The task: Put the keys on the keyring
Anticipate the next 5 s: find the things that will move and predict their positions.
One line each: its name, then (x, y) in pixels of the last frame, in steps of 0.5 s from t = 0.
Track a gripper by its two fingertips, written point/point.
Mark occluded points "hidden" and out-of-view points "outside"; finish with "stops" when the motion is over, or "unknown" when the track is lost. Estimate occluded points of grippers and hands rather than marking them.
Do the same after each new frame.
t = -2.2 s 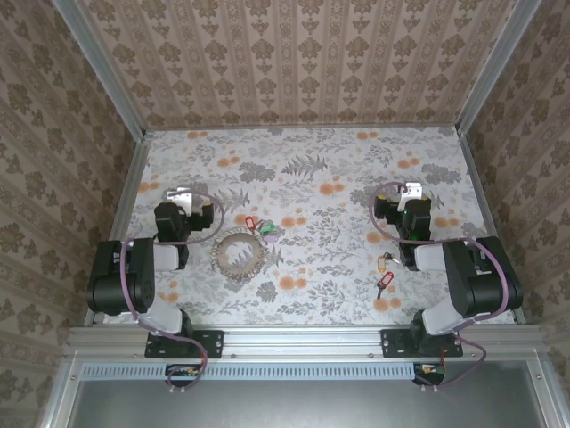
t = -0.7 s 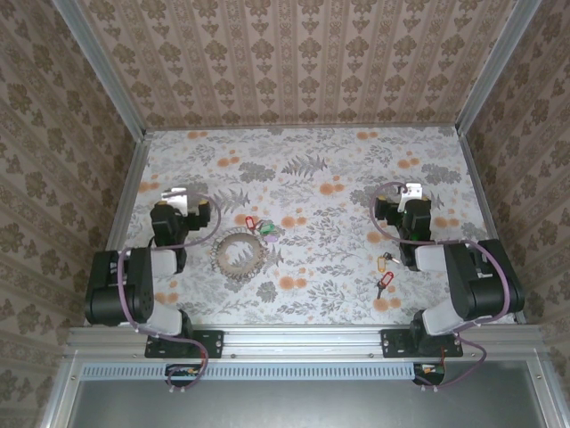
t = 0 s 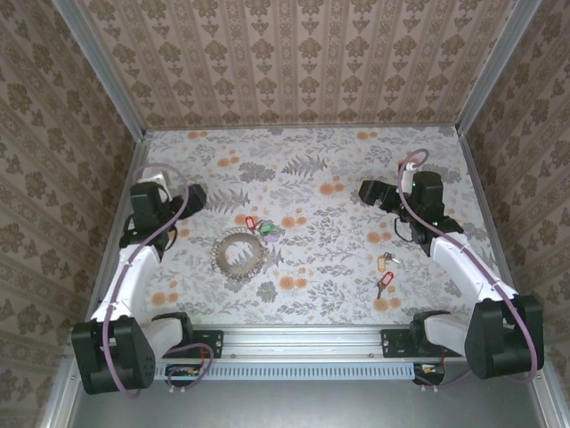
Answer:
metal keyring disc with tagged keys: (240, 252) (240, 252) (240, 252) (243, 253) (273, 245) (281, 242) (289, 240) stops
robot's left gripper: (171, 203)/(198, 191) (225, 232)/(247, 227) (247, 250)/(266, 246) (258, 257)/(277, 254) (290, 245)/(307, 241) (288, 224)/(305, 220) (252, 235)/(268, 227) (262, 240)/(277, 234) stops
robot's right gripper: (363, 185)/(387, 191) (325, 203)/(346, 206) (313, 215)/(331, 218) (311, 222)/(328, 226) (329, 234)/(343, 239) (327, 231)/(340, 237) (310, 228)/(322, 233) (309, 232)/(320, 236) (306, 231)/(314, 235) (306, 233)/(315, 235) (312, 233)/(314, 233)

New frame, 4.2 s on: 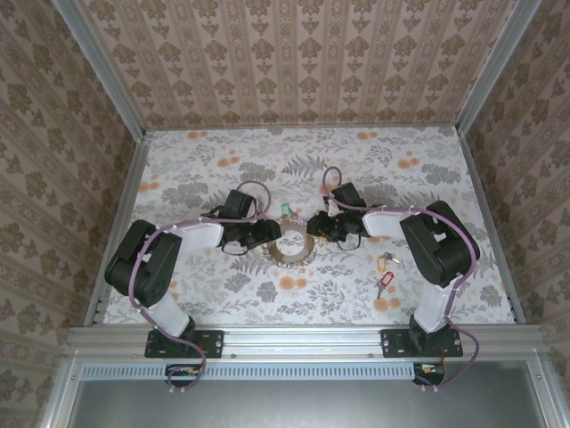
metal keyring disc with tagged keys: (290, 242) (290, 240) (290, 237) (290, 235) (290, 234) (291, 233) (293, 227) (294, 222) (297, 212) (302, 184) (306, 161)
robot's left gripper: (267, 240)/(279, 235) (267, 240)/(279, 236) (261, 236)/(277, 231) (255, 229)/(271, 221) (264, 228)/(276, 221) (270, 228)/(280, 221) (267, 229)/(280, 221) (276, 226)/(280, 224) (281, 210)/(281, 209) (288, 176)/(288, 177) (290, 164)/(291, 164)
robot's right gripper: (307, 232)/(314, 235) (309, 234)/(316, 234) (313, 232)/(314, 232) (311, 225)/(312, 225) (310, 221)/(311, 221) (309, 218)/(310, 219) (312, 215)/(313, 215) (311, 211)/(312, 211) (315, 197)/(324, 198) (362, 182)/(378, 176) (334, 213)/(339, 207)

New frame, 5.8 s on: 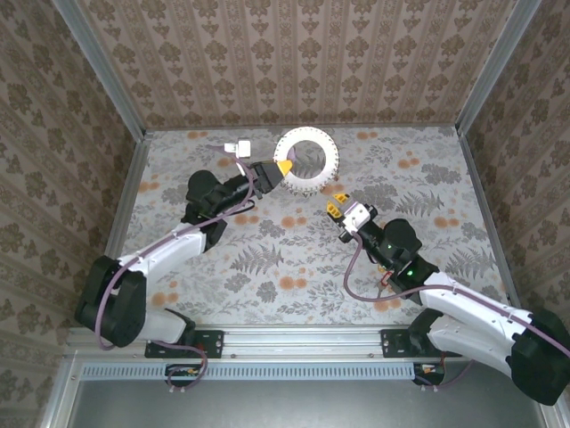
robot's right gripper: (328, 201)/(333, 196) (323, 200)/(325, 198) (318, 199)/(321, 195) (317, 201)/(322, 197) (317, 200)/(321, 196) (314, 199)/(319, 194) (331, 202)/(337, 197) (326, 194)/(331, 190) (317, 195)/(322, 191) stops

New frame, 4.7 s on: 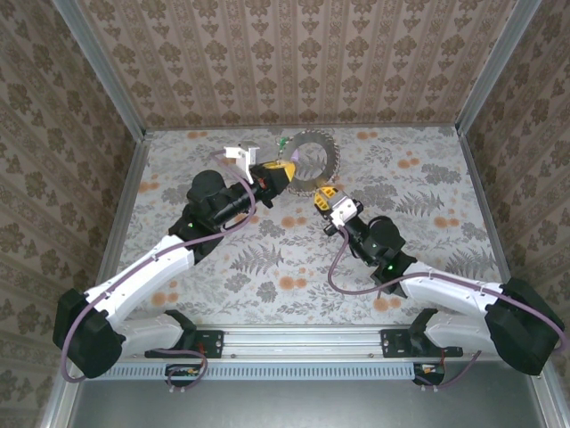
metal keyring disc with tagged keys: (310, 162) (310, 162) (310, 162) (308, 160) (297, 169) (293, 173) (292, 168) (293, 161) (292, 162) (294, 167) (303, 180)
robot's left gripper: (290, 165)/(291, 166) (291, 165)/(291, 166) (291, 165)/(291, 166) (288, 164)/(289, 164) (279, 173)/(280, 173) (277, 182)/(277, 181) (276, 174)/(277, 174) (280, 168)/(280, 168) (279, 167)/(280, 167) (275, 171)/(276, 170) (276, 181)/(279, 175)
robot's right gripper: (316, 192)/(320, 189) (318, 189)/(321, 186) (319, 188)/(323, 185) (321, 187)/(321, 187) (318, 193)/(319, 193) (316, 195)/(316, 195) (316, 188)/(316, 187) (317, 183)/(317, 183) (318, 184)/(318, 184) (314, 183)/(315, 182) (318, 175)/(319, 174)

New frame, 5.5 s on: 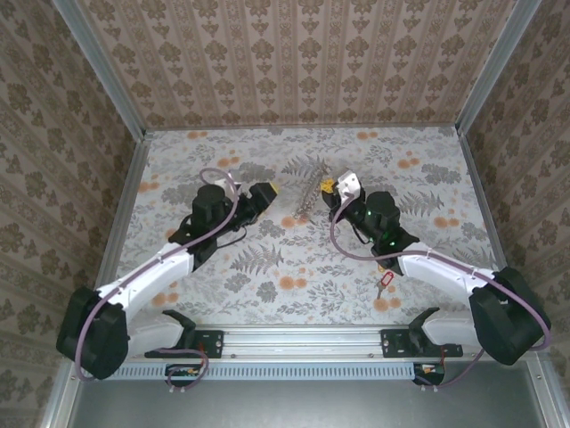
metal keyring disc with tagged keys: (311, 193) (309, 213) (308, 232) (306, 238) (304, 239) stops
robot's left gripper: (268, 201)/(277, 190) (262, 204)/(279, 203) (281, 217)/(294, 223) (286, 213)/(290, 224) (295, 224)/(297, 234) (300, 221)/(301, 228) (301, 223)/(301, 228) (303, 228)/(303, 228) (302, 228)/(302, 228) (302, 227)/(302, 227) (303, 222)/(303, 227)
robot's right gripper: (323, 183)/(323, 183) (310, 207)/(310, 206) (310, 226)/(310, 226) (305, 229)/(305, 228) (303, 224)/(303, 223) (303, 227)/(303, 227) (303, 229)/(303, 228) (305, 229)/(305, 228) (309, 233)/(310, 228) (307, 226)/(308, 226) (307, 224)/(307, 224)

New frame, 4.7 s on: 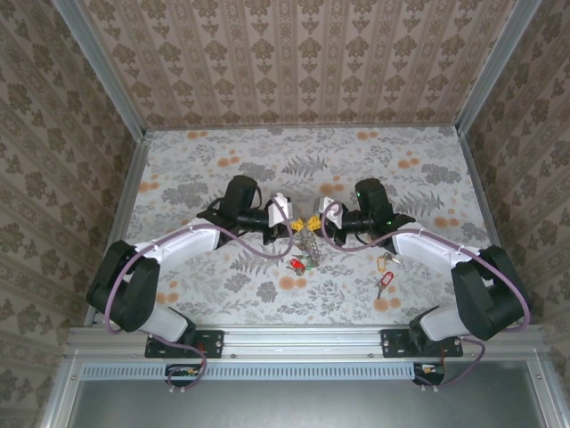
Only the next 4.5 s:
robot's right gripper: (308, 226)/(308, 226) (307, 223)/(308, 222) (308, 223)/(308, 223) (307, 223)/(307, 222) (307, 223)/(307, 222) (328, 214)/(334, 208) (381, 247)/(389, 249) (380, 255)/(389, 258) (379, 255)/(387, 257) (374, 250)/(375, 250)

